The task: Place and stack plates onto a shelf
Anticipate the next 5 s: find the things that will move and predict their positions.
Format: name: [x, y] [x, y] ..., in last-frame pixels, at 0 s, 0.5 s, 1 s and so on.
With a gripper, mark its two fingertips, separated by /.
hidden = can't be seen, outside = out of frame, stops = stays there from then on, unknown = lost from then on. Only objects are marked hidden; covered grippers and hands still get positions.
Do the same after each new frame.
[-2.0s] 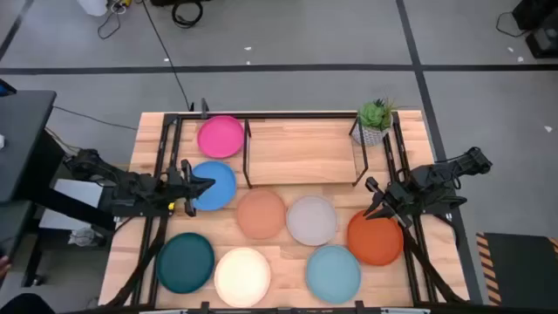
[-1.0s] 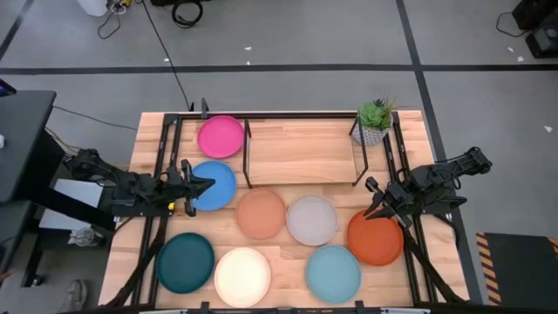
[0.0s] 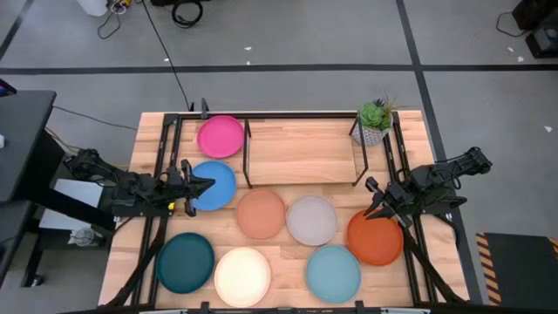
robot's left gripper: [215, 181]/[215, 181] [215, 181]/[215, 181] [208, 195]/[208, 196] [211, 202]/[210, 202] [205, 191]/[205, 192] stops
robot's right gripper: [365, 219]/[363, 216] [365, 219]/[363, 217] [374, 203]/[372, 200] [372, 209]/[370, 206] [365, 207]/[363, 204] [328, 213]/[327, 210] [307, 216]/[307, 213] [300, 233]/[300, 230] [302, 244]/[304, 235] stops

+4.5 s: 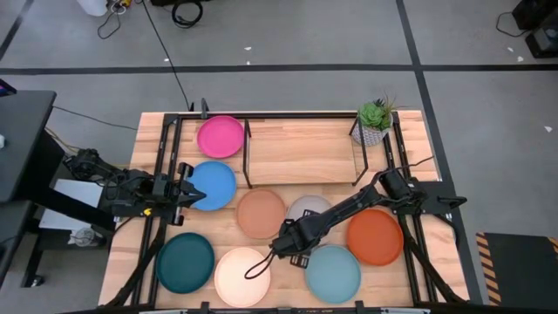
grey plate: [312, 220] [313, 217] [314, 215] [315, 210] [315, 200] [316, 183] [329, 167] [327, 157] stops
robot's right gripper: [304, 245]/[306, 237] [305, 242]/[305, 239] [307, 239]/[307, 239] [310, 239]/[310, 239] [311, 225]/[311, 225] [316, 207]/[316, 207] [322, 188]/[322, 188] [320, 177]/[320, 177] [320, 178]/[320, 177] [319, 180]/[320, 179] [318, 185]/[321, 179]

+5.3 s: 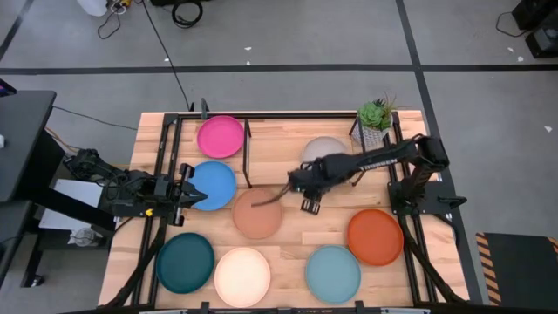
peach plate: [257, 213] [257, 213] [257, 213] [257, 213] [261, 211] [267, 217] [276, 222] [291, 204] [304, 185] [312, 176] [318, 168]
robot's right gripper: [309, 195]/[311, 188] [310, 233]/[311, 225] [289, 239]/[288, 231] [278, 230]/[275, 224] [280, 228]/[278, 224] [281, 234]/[281, 233] [285, 247]/[285, 246] [301, 229]/[301, 228] [307, 214]/[307, 213] [321, 195]/[321, 194] [324, 182]/[324, 181]

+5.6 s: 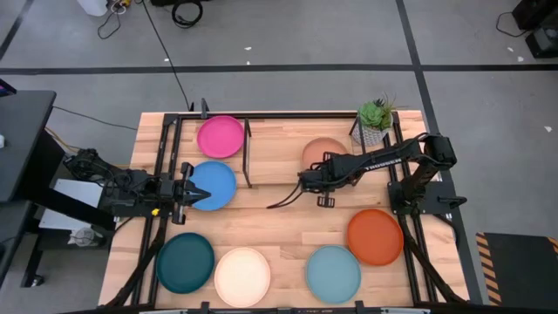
light teal plate: [333, 274] [333, 274] [333, 274] [333, 274] [333, 274] [333, 274] [333, 274] [323, 271] [321, 228] [325, 186] [328, 162]
robot's right gripper: [324, 182]/[324, 179] [321, 182]/[321, 177] [319, 179]/[320, 174] [305, 196]/[307, 191] [294, 229]/[294, 223] [314, 252]/[314, 246] [322, 252]/[321, 246] [321, 242]/[321, 242] [318, 204]/[318, 204] [325, 156]/[325, 156] [330, 133]/[330, 132]

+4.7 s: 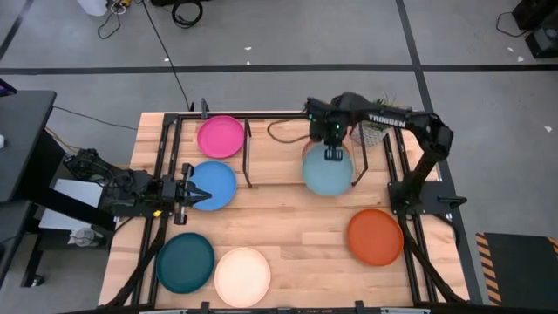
light teal plate: [328, 170] [328, 156] stops
orange plate: [375, 236] [375, 236] [375, 236] [375, 236] [375, 236] [375, 236] [369, 235] [355, 231] [341, 228] [305, 203] [283, 172]
robot's right gripper: [329, 145]/[329, 145] [330, 133]/[330, 133] [331, 133]/[331, 130] [313, 152]/[314, 148] [297, 191]/[297, 186] [318, 232]/[320, 228] [344, 244]/[347, 240] [345, 247]/[349, 242] [336, 251]/[336, 251] [301, 238]/[301, 238] [282, 200]/[282, 200]

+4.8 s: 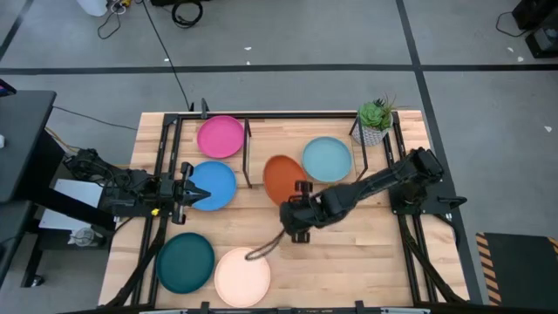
orange plate: [285, 181] [280, 159] [279, 158] [276, 162] stops
bright blue plate: [211, 185] [211, 185] [211, 185] [211, 185] [211, 185] [211, 185] [211, 185] [211, 185] [210, 186] [228, 212] [278, 187]
robot's left gripper: [211, 194]/[211, 194] [211, 194]/[211, 194] [211, 194]/[211, 194] [211, 194]/[211, 194] [209, 192]/[209, 193] [213, 188]/[213, 188] [215, 203]/[215, 203] [220, 208]/[221, 214] [216, 211]/[217, 214] [223, 233]/[223, 234] [268, 215]/[268, 215]
robot's right gripper: [289, 211]/[289, 211] [283, 187]/[283, 186] [283, 183]/[283, 182] [280, 187]/[281, 182] [282, 212]/[282, 207] [287, 220]/[286, 215] [289, 213]/[289, 208] [295, 217]/[296, 213] [295, 222]/[295, 217] [295, 223]/[295, 218] [301, 230]/[301, 225]

